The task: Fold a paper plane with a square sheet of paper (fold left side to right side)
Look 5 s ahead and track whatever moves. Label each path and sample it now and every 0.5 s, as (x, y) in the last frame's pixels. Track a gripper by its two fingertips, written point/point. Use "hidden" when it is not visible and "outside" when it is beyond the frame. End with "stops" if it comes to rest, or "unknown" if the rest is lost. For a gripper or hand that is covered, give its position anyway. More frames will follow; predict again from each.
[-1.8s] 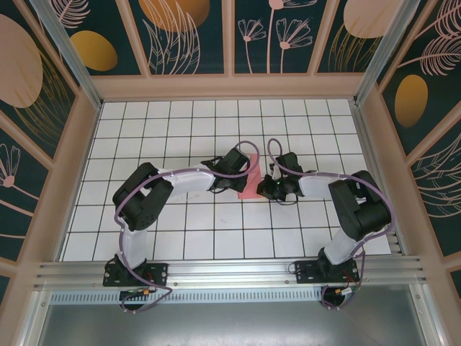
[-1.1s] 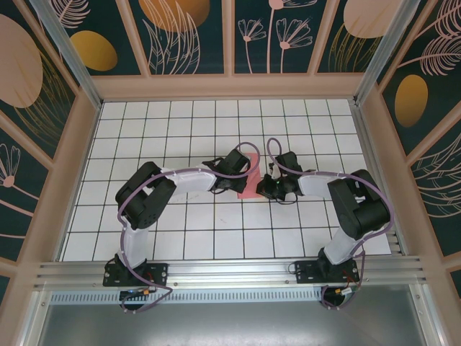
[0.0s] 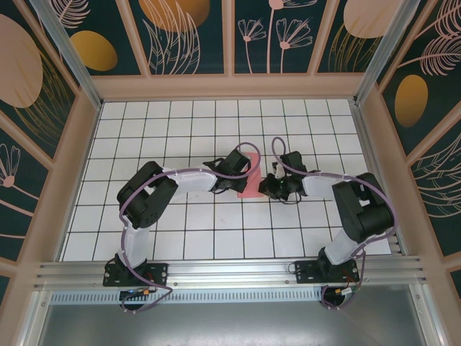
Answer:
robot's left gripper: (239, 180)/(241, 181) (239, 180)/(241, 181) (239, 180)/(241, 181) (239, 180)/(241, 180) (233, 175)/(242, 178) (242, 181)/(251, 185) (246, 189)/(254, 192) (244, 191)/(253, 194) stops
robot's right gripper: (259, 190)/(261, 192) (256, 174)/(256, 175) (249, 173)/(250, 174) (251, 175)/(252, 176) (251, 176)/(252, 176) (251, 176)/(252, 176) (251, 176)/(252, 176) (251, 176)/(252, 176) (255, 175)/(256, 175) (253, 179)/(253, 179) (246, 184)/(246, 184)

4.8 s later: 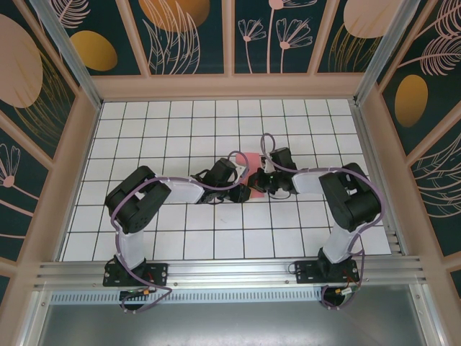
pink paper sheet: (249, 175) (248, 175) (248, 174) (248, 174) (248, 173) (249, 172) (249, 172) (248, 171) (247, 171) (246, 169) (247, 165)
robot's left gripper: (245, 193)/(249, 195) (244, 193)/(248, 195) (244, 193)/(248, 195) (242, 194)/(247, 195) (237, 199)/(242, 201) (230, 200)/(235, 201) (246, 188)/(251, 190) (243, 193)/(248, 194) stops
robot's right gripper: (247, 184)/(247, 184) (247, 181)/(248, 181) (253, 174)/(253, 174) (255, 172)/(255, 172) (258, 169)/(259, 169) (258, 169)/(258, 169) (257, 168)/(258, 169) (258, 166)/(258, 166) (245, 182)/(245, 182) (245, 180)/(245, 180) (250, 173)/(251, 173)

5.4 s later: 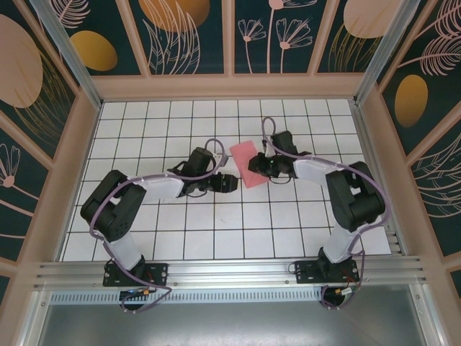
pink paper sheet: (249, 164) (249, 164) (249, 163) (249, 163) (248, 145) (244, 127) (232, 129) (231, 130) (220, 140) (208, 154) (215, 165)
robot's left gripper: (226, 183)/(237, 185) (239, 168)/(250, 168) (237, 172)/(240, 172) (236, 170)/(239, 170) (214, 166)/(227, 163) (213, 151)/(220, 148) (227, 152)/(228, 150) (228, 152)/(228, 152) (220, 154)/(220, 154) (201, 178)/(202, 178) (218, 178)/(221, 179)
robot's right gripper: (249, 168)/(252, 169) (266, 172)/(272, 175) (260, 169)/(266, 173) (249, 163)/(254, 167) (249, 159)/(249, 159) (248, 131)/(248, 131) (234, 134)/(234, 135) (234, 136)/(235, 138) (270, 137)/(279, 141) (292, 154)/(303, 159) (292, 161)/(303, 165)

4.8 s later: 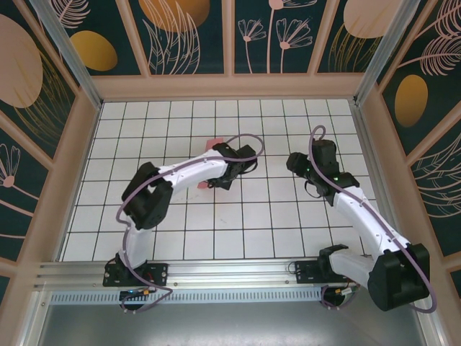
pink paper sheet: (211, 164) (222, 167) stops
robot's left gripper: (209, 179)/(209, 179) (232, 178)/(243, 183) (208, 162)/(226, 164) (187, 162)/(209, 162) (177, 165)/(200, 165) (177, 168)/(201, 166) (186, 173)/(207, 169) (192, 174)/(211, 169) (203, 171)/(218, 167) (208, 170)/(219, 166) (212, 170)/(218, 167)
robot's right gripper: (292, 159)/(304, 164) (290, 164)/(301, 168) (261, 165)/(275, 170) (231, 153)/(253, 157) (218, 152)/(239, 154) (218, 152)/(238, 153) (217, 148)/(233, 150) (218, 152)/(233, 153) stops

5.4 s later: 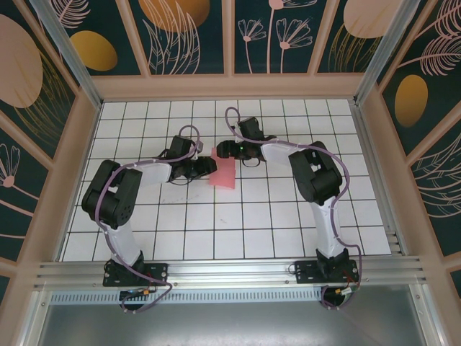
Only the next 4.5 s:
robot's left gripper: (209, 171)/(216, 168) (211, 172)/(213, 171) (211, 173)/(212, 173) (213, 172)/(214, 172) (213, 172)/(214, 172) (212, 174)/(214, 172) (208, 156)/(214, 154) (219, 158)/(223, 157) (222, 162)/(226, 161) (223, 162)/(226, 161)
robot's right gripper: (219, 153)/(232, 154) (219, 152)/(233, 153) (231, 157)/(247, 157) (218, 198)/(235, 183) (210, 197)/(223, 179) (217, 186)/(218, 185) (220, 188)/(220, 188) (218, 188)/(218, 187) (218, 179)/(218, 179) (225, 173)/(225, 173)

